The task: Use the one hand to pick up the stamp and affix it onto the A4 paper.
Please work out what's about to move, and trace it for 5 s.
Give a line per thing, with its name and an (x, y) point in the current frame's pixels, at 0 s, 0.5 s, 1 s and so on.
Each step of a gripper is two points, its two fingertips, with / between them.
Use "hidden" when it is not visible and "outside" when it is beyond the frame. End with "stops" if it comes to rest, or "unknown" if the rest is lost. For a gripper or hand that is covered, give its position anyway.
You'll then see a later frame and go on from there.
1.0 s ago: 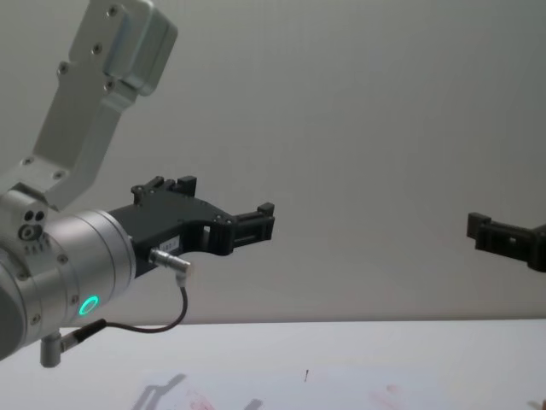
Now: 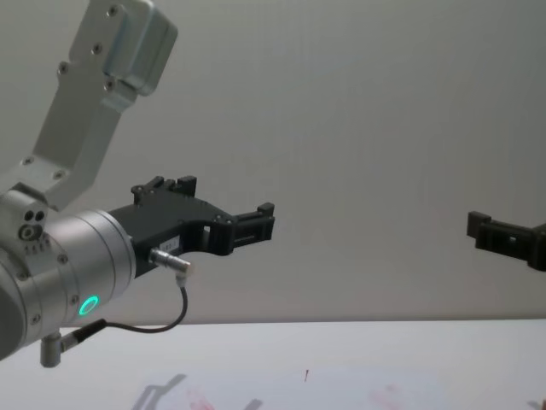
wooden stamp: (544, 407) (544, 407) (544, 407) (544, 407) (544, 407) (544, 407) (544, 407) (534, 405) (487, 391) (440, 377) (404, 391)
right gripper: (471, 224)/(544, 208) outside outside outside outside outside outside outside outside outside (398, 396)/(419, 383)

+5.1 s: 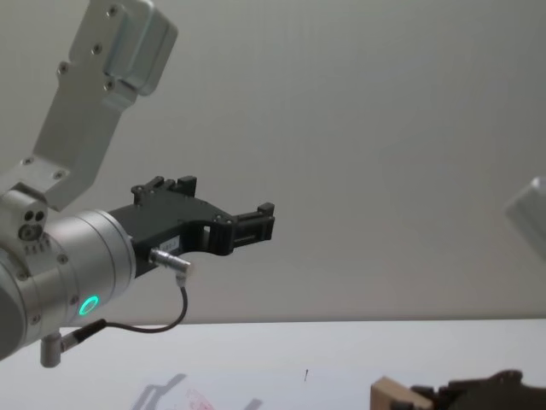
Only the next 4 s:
wooden stamp: (401, 403) hidden hidden (432, 350) (526, 346) hidden (544, 388) hidden (544, 407)
white A4 paper: (292, 394) (292, 394) (301, 393) stops
right gripper: (394, 408)/(415, 397) outside outside (426, 349)/(448, 339) (520, 343)/(542, 333) outside outside outside outside

